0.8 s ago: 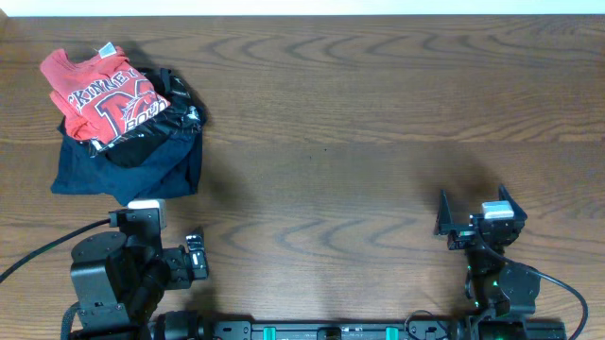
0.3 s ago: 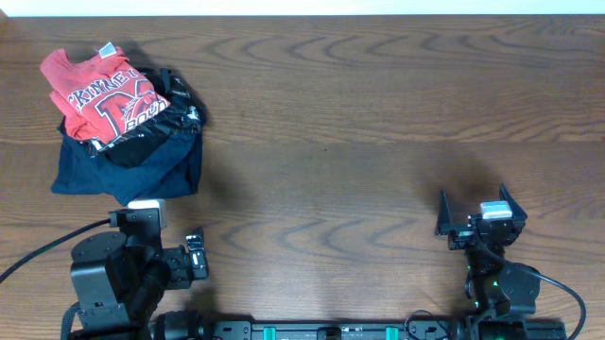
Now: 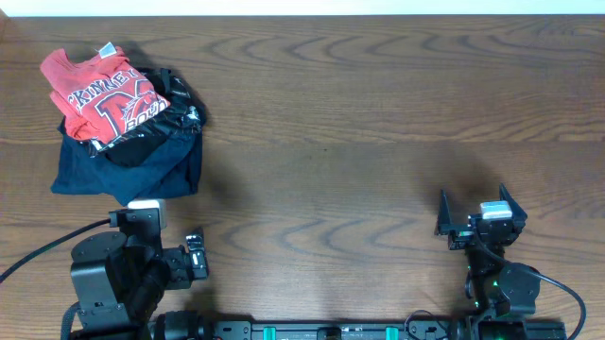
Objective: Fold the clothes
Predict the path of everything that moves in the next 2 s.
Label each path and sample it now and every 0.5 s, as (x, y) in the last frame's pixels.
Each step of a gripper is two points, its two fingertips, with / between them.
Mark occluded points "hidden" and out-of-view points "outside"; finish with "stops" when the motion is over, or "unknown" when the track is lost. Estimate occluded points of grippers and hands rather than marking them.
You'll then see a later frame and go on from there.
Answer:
robot's left gripper: (142, 232)/(201, 230) (142, 232)/(201, 231) (156, 210)/(210, 213) (157, 188)/(211, 192) (156, 192)/(209, 194)

